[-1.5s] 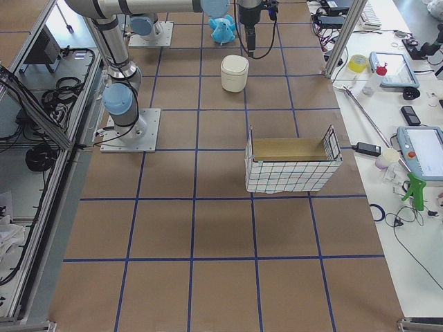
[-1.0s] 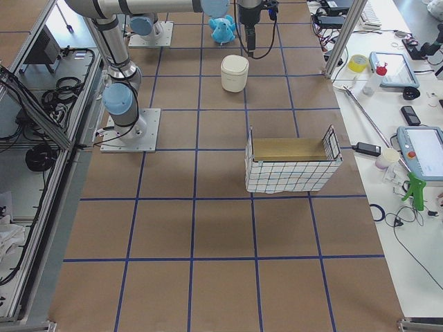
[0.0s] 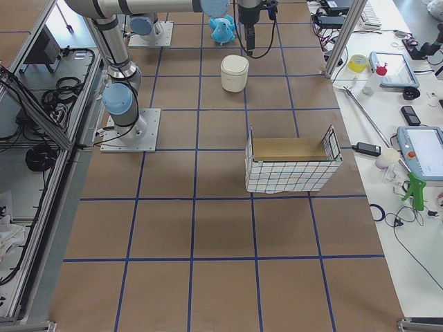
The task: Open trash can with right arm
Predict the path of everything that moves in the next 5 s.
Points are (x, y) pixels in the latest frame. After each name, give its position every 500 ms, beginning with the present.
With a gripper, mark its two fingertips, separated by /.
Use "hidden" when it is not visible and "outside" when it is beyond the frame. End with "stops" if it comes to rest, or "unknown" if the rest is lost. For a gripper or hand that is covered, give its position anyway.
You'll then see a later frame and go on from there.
robot's right gripper: (248, 40)/(250, 55) (248, 36)/(248, 51) (245, 29)/(243, 43) (235, 31)/(235, 38) (220, 53)/(220, 53) (229, 56)/(229, 56) (235, 58)/(235, 58) (234, 64)/(234, 64) (230, 68)/(230, 68) (231, 65)/(231, 65) (231, 54)/(231, 54)

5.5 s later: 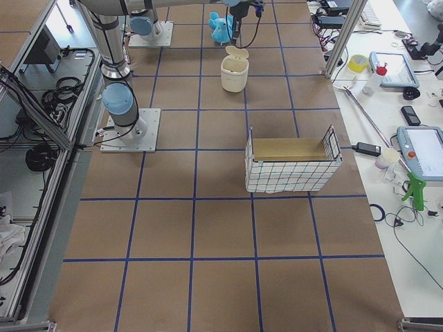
robot's right gripper: (233, 43)/(233, 43) (240, 47)/(240, 48) (243, 47)/(247, 57) (245, 43)/(251, 57) (241, 37)/(247, 51) (238, 35)/(245, 49) (240, 39)/(246, 52) (238, 42)/(244, 55) (242, 46)/(248, 60) (243, 45)/(246, 60) (243, 43)/(245, 57)

